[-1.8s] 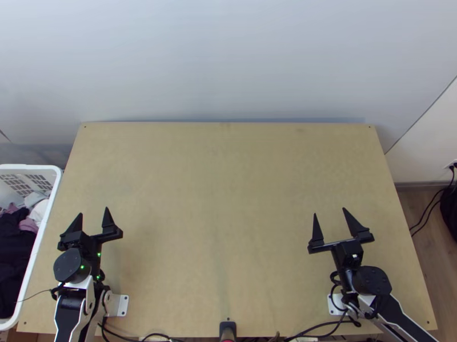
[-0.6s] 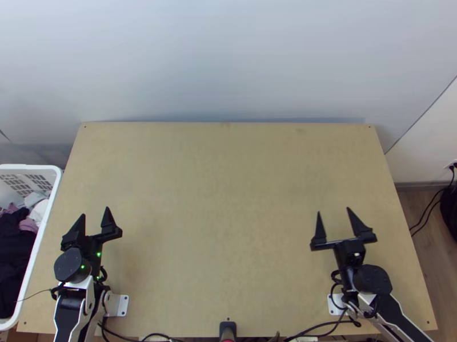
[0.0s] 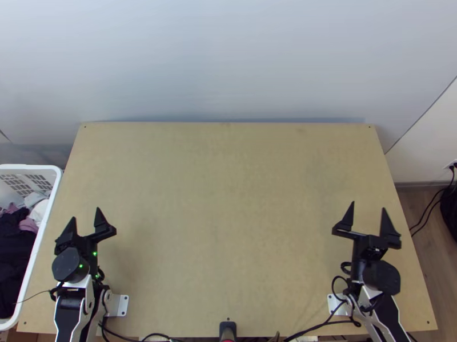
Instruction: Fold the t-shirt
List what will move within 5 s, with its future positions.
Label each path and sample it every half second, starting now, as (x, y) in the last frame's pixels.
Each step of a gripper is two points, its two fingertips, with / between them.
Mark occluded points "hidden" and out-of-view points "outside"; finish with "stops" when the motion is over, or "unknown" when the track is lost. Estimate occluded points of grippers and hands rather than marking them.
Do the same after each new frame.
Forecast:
black t-shirt with blue print: (9, 274) (9, 274) (9, 274) (9, 274) (9, 274) (9, 273) (9, 265) (33, 249) (74, 226) (120, 208) (183, 200)
plain dark garment: (10, 255) (10, 255) (10, 255) (10, 255) (10, 255) (10, 254) (9, 251) (23, 240) (48, 225) (82, 212) (142, 204)
robot's left gripper: (81, 219)/(105, 210) (65, 209)/(95, 203) (14, 196)/(46, 181) outside/(8, 220) outside outside outside outside outside/(1, 168) (82, 174)/(83, 174) (181, 158)/(181, 158)
robot's right gripper: (352, 200)/(385, 208) (361, 189)/(400, 195) (365, 184)/(406, 190) (360, 185)/(399, 190) (353, 183)/(392, 185) (354, 177)/(393, 179) (351, 174)/(390, 175) (356, 170)/(395, 172) (368, 173)/(409, 175) (377, 172)/(418, 176) (385, 169)/(422, 178)

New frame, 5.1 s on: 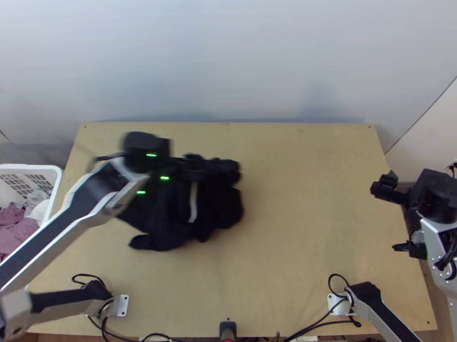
black t-shirt with blue print: (203, 200) (212, 202) stops
plain dark garment: (164, 203) (172, 202) (176, 201) (176, 201) (176, 201) (175, 200) (137, 193) (49, 220) (25, 233) (19, 241) (14, 249)
robot's left gripper: (200, 161)/(201, 161) (217, 175)/(240, 180) (150, 158)/(173, 154) (107, 175)/(128, 168) (102, 179)/(116, 175) (96, 164)/(96, 164) outside outside outside outside (67, 178)/(92, 164)
robot's right gripper: (389, 169)/(427, 179) (392, 166)/(427, 179) (374, 159)/(409, 171) (364, 157)/(398, 168) (363, 159)/(398, 169) (364, 159)/(398, 169) (357, 155)/(391, 163) (350, 154)/(384, 161) (347, 155)/(381, 162) (346, 160)/(380, 166) (338, 163)/(372, 167)

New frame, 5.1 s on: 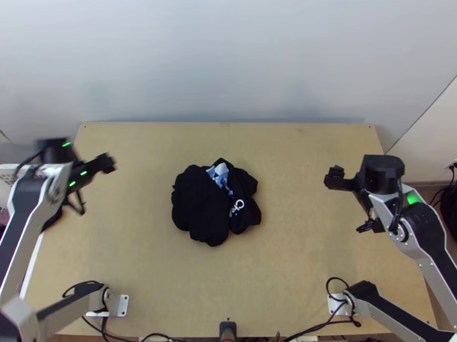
black t-shirt with blue print: (215, 202) (215, 202) (215, 202) (213, 200) (210, 196) (207, 192) (208, 185) (214, 179) (226, 180) (241, 187) (243, 188)
robot's left gripper: (83, 173)/(108, 162) (149, 158)/(174, 155) (186, 172)/(204, 175) (192, 170)/(192, 170) (190, 162)/(190, 162) (188, 158)/(188, 158) (175, 155)/(175, 155) (151, 157)/(151, 157) (136, 169)/(141, 169) (139, 183)/(160, 185) (141, 158)/(163, 153)
robot's right gripper: (334, 164)/(367, 168) (325, 165)/(357, 168) (311, 165)/(341, 167) (282, 179)/(309, 177) (243, 208)/(266, 202) (239, 212)/(249, 209) (257, 185)/(257, 185) (282, 156)/(282, 156) (308, 140)/(308, 140) (314, 151)/(314, 151) (315, 150)/(340, 157)

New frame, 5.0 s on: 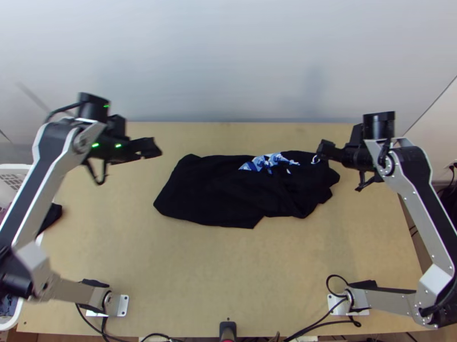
black t-shirt with blue print: (243, 188) (243, 188) (243, 188) (243, 188) (241, 187) (240, 186) (237, 185) (237, 184) (239, 184) (244, 189) (250, 194)
robot's left gripper: (141, 158)/(163, 153) (160, 149)/(182, 146) (178, 153)/(197, 151) (185, 155)/(199, 154) (190, 157)/(192, 157) (187, 148)/(187, 148) (181, 147)/(181, 147) (177, 155)/(187, 155) (176, 164)/(188, 165) (169, 163)/(181, 163) (155, 175)/(168, 176)
robot's right gripper: (315, 150)/(340, 157) (291, 154)/(316, 159) (277, 161)/(302, 165) (274, 164)/(298, 168) (274, 167)/(298, 170) (263, 176)/(284, 178) (267, 172)/(268, 172) (279, 174)/(280, 174) (305, 196)/(306, 196) (331, 218)/(331, 218) (334, 200)/(358, 201)

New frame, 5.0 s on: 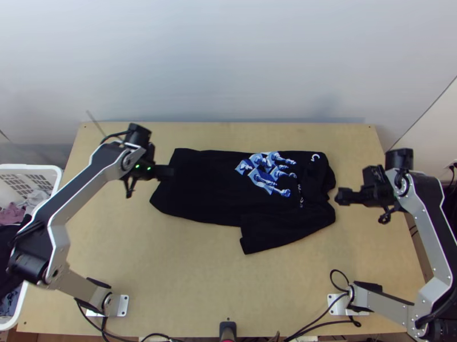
black t-shirt with blue print: (250, 194) (250, 194) (250, 194) (250, 194) (250, 194) (251, 194) (252, 184) (234, 166) (208, 138) (227, 120) (236, 177)
robot's left gripper: (155, 175)/(168, 176) (144, 192)/(156, 193) (148, 200)/(160, 201) (153, 200)/(164, 201) (160, 196)/(160, 196) (160, 190)/(160, 190) (150, 170)/(150, 170) (125, 125)/(125, 125) (71, 76)/(71, 76) outside outside
robot's right gripper: (334, 200)/(358, 201) (293, 194)/(317, 188) (251, 223)/(272, 209) (234, 226)/(253, 211) (233, 224)/(250, 211) (244, 219)/(246, 218) (256, 174)/(256, 174) (296, 118)/(296, 118) (355, 70)/(355, 70) outside outside

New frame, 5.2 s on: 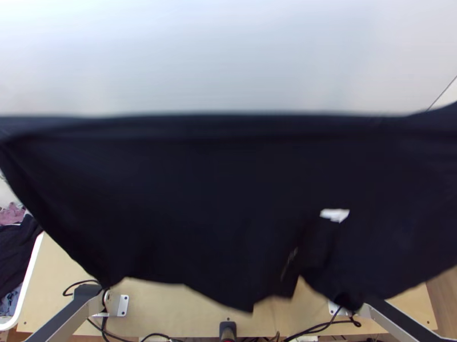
black t-shirt with blue print: (239, 199) (234, 221) (227, 220) (218, 207) (211, 193) (207, 194) (206, 199) (206, 209) (205, 212) (205, 214) (204, 216)
robot's left gripper: outside (70, 153)/(70, 153) (113, 145)/(113, 145) (123, 128)/(123, 128) (122, 121)/(122, 121) (125, 130)/(125, 130) (122, 142)/(122, 142) (113, 157)/(113, 157) (120, 176)/(120, 176) (121, 193)/(121, 193) (115, 200)/(115, 200)
robot's right gripper: outside (440, 119)/(441, 119) (341, 113)/(341, 113) (310, 95)/(310, 95) (297, 92)/(297, 92) (285, 107)/(285, 107) (278, 131)/(278, 131) (281, 160)/(281, 160) (284, 191)/(284, 191) (289, 213)/(289, 213) (298, 223)/(298, 223)

